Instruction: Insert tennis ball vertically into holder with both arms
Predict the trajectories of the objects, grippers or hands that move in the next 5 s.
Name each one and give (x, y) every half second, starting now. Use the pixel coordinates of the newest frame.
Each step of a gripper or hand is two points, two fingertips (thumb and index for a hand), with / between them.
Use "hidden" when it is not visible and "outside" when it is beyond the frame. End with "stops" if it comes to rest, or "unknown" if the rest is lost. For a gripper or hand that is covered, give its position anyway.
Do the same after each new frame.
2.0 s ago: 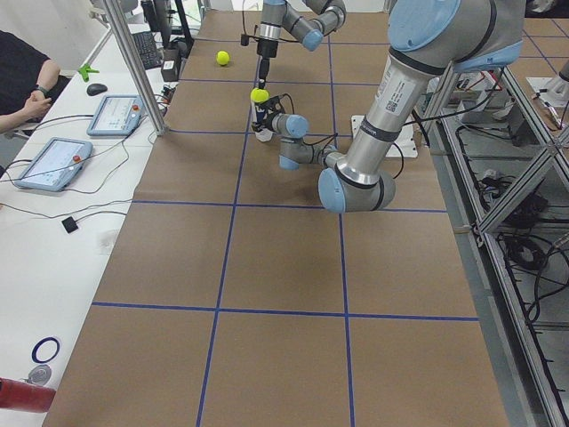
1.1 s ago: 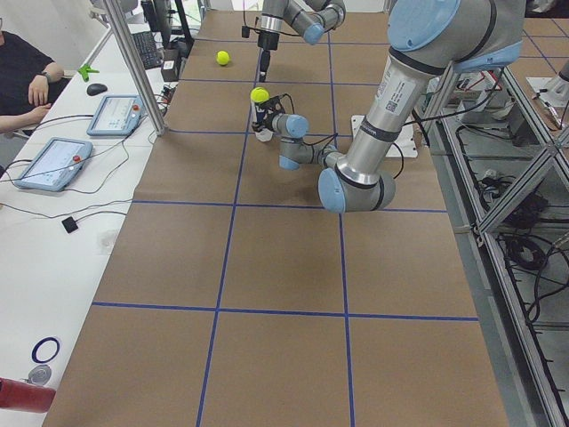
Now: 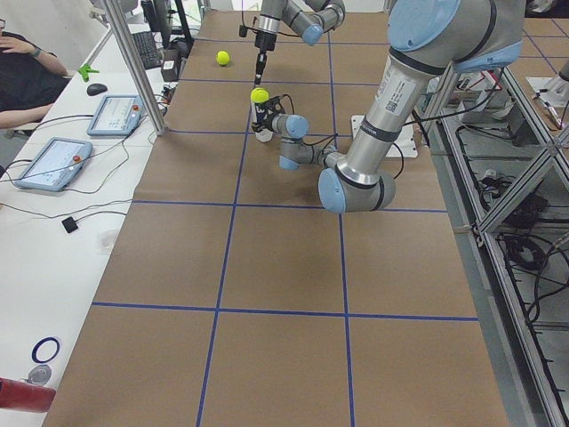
yellow tennis ball: (260, 96) (260, 96) (260, 96) (260, 101) (263, 123) (264, 133) stops
robot's right gripper: (256, 86)/(256, 86) (256, 87)/(256, 87) (257, 89)/(257, 89) (258, 90)/(258, 90) (259, 93)/(259, 93) (260, 94)/(260, 94) (260, 94)/(260, 94) (260, 93)/(260, 93) (259, 89)/(259, 88) (252, 76)/(254, 74) (245, 62)/(249, 60)

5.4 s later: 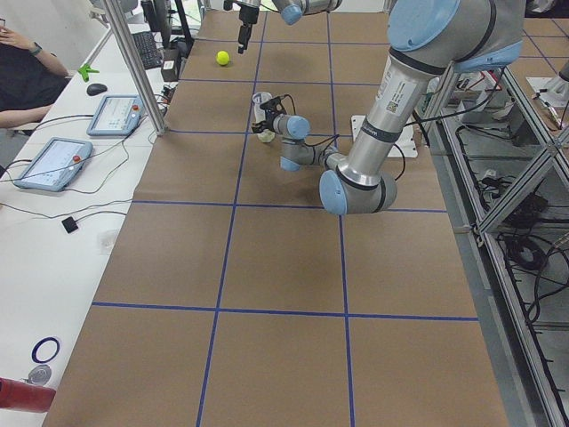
yellow tennis ball: (222, 58) (222, 58) (222, 58) (222, 58) (222, 58) (222, 58) (222, 58) (222, 58) (216, 53) (207, 47) (207, 45)
robot's right gripper: (240, 55)/(244, 51) (230, 34)/(231, 26) (225, 39)/(224, 30) (226, 49)/(225, 39) (226, 56)/(224, 45) (224, 59)/(223, 49) (225, 63)/(224, 52) (227, 64)/(225, 53) (220, 60)/(219, 52) (207, 51)/(208, 45) (206, 45)/(208, 40)

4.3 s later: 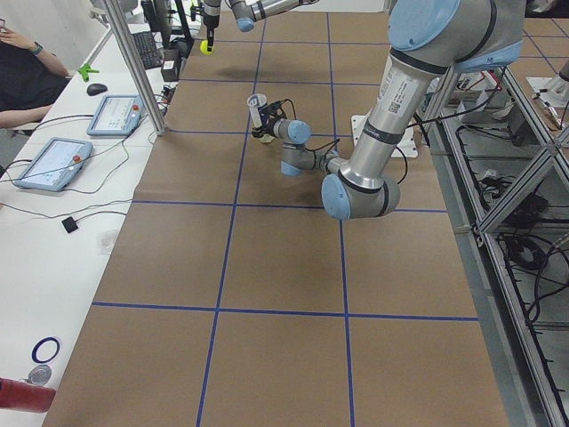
yellow tennis ball: (207, 47) (207, 45) (207, 44) (218, 53) (229, 62) (238, 70) (247, 78) (253, 83) (258, 87) (261, 98) (264, 114)
robot's right gripper: (211, 53)/(210, 46) (206, 46)/(207, 41) (209, 49)/(211, 45) (219, 57)/(222, 55) (232, 68)/(235, 66) (244, 81)/(248, 78) (249, 85)/(253, 81) (255, 88)/(259, 84) (259, 91)/(263, 87) stops

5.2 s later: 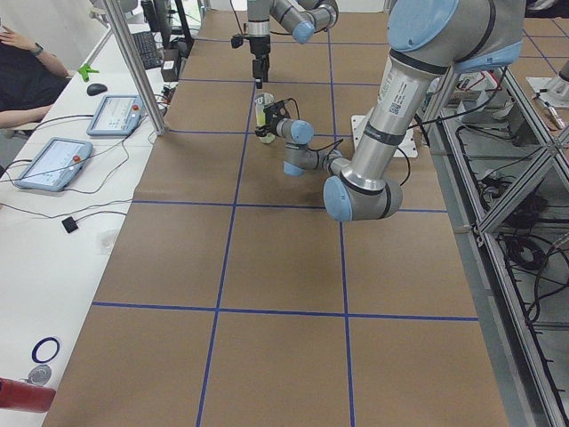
hand on the right: (4, 28)/(0, 33) (3, 27)/(0, 33) (3, 28)/(0, 34) (3, 30)/(0, 35) (3, 31)/(0, 36) (3, 31)/(0, 36) (3, 31)/(0, 36) (3, 31)/(0, 36) (12, 35)/(8, 36) (23, 40)/(18, 38) (21, 40)/(16, 41)
hand on the left: (47, 106)/(55, 104) (47, 106)/(55, 104) (47, 106)/(55, 104) (47, 106)/(55, 104) (47, 106)/(55, 104) (47, 106)/(55, 104) (47, 106)/(55, 104) (47, 106)/(55, 104) (47, 106)/(55, 104) (50, 101)/(57, 100) (56, 88)/(63, 90)
robot's left gripper: (258, 128)/(274, 120) (258, 128)/(274, 120) (262, 134)/(279, 125) (263, 142)/(281, 133) (239, 160)/(256, 148) (210, 198)/(225, 180) (192, 235)/(207, 211) (204, 282)/(217, 255) (217, 300)/(227, 271) (220, 301)/(230, 272) (220, 297)/(229, 266)
robot's right gripper: (259, 90)/(265, 84) (261, 87)/(267, 81) (260, 83)/(266, 77) (254, 65)/(260, 61) (244, 42)/(250, 37) (244, 25)/(245, 18) (254, 18)/(253, 11) (262, 20)/(261, 12) (266, 17)/(267, 10) (271, 15)/(272, 8) (273, 15)/(274, 8)

